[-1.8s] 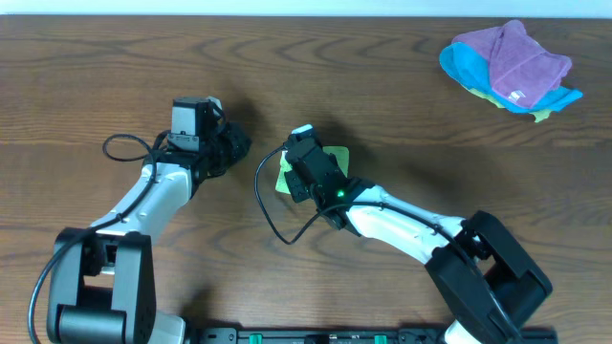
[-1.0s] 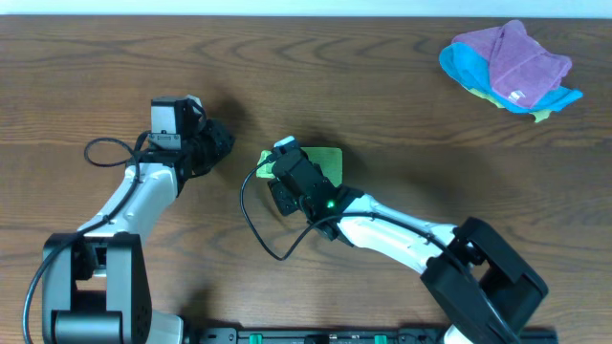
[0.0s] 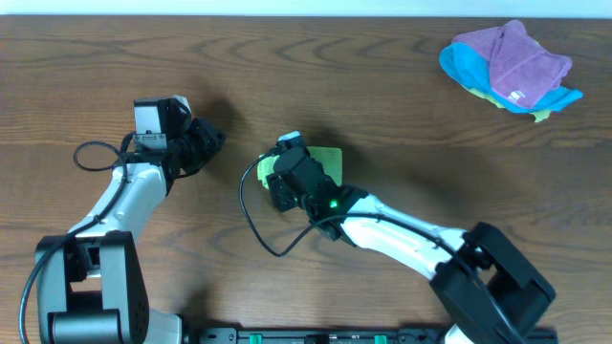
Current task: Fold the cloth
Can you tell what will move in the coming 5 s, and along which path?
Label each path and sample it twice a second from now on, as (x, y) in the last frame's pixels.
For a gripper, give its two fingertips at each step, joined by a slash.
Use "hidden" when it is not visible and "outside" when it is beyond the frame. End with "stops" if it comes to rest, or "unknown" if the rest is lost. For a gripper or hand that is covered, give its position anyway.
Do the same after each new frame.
robot's left gripper: (224, 136)/(224, 135) (223, 132)/(223, 132) (223, 132)/(223, 131) (217, 130)/(222, 125) (209, 140)/(231, 117) (216, 163)/(238, 136) (233, 190)/(256, 166) (249, 204)/(267, 180) (260, 202)/(280, 179) (274, 187)/(294, 165) (292, 178)/(295, 174)
robot's right gripper: (268, 178)/(292, 169) (259, 188)/(281, 179) (254, 197)/(278, 187) (253, 192)/(283, 181) (295, 167)/(340, 160) (368, 178)/(417, 178) (394, 229)/(438, 233) stops

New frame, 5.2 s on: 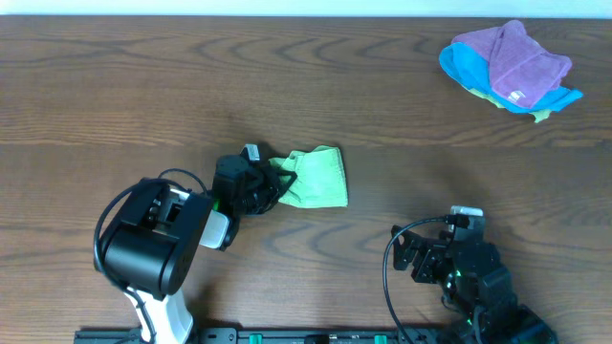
green cloth: (311, 178) (296, 122) (263, 94) (221, 80) (203, 81) (199, 88) (195, 90) stops
robot's left gripper: (295, 176)/(295, 175) (291, 119)/(291, 118) (218, 41)/(219, 40) (185, 58)/(185, 58) (185, 84)/(185, 83) (176, 98)/(183, 84) (150, 108)/(164, 78) (144, 114)/(173, 89) (176, 114)/(217, 104) (183, 122)/(225, 113) (156, 133)/(206, 128)

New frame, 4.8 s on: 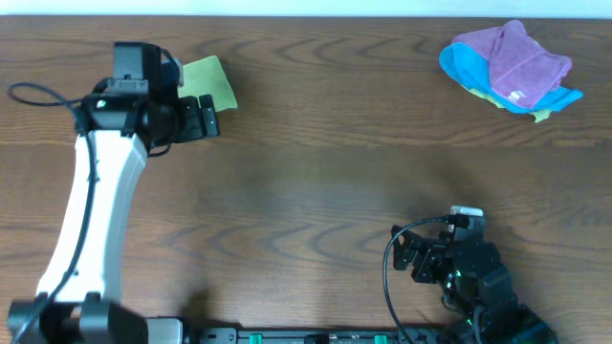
robot's left gripper: (170, 127)/(216, 119) (157, 166)/(206, 165) (150, 212)/(200, 211) (157, 231)/(204, 232) stops
robot's right gripper: (394, 229)/(438, 233) (394, 229)/(438, 233) (394, 229)/(438, 233) (394, 229)/(438, 233) (394, 229)/(438, 233) (394, 229)/(438, 233) (395, 229)/(438, 234) (425, 231)/(474, 235) (431, 237)/(480, 239) stops

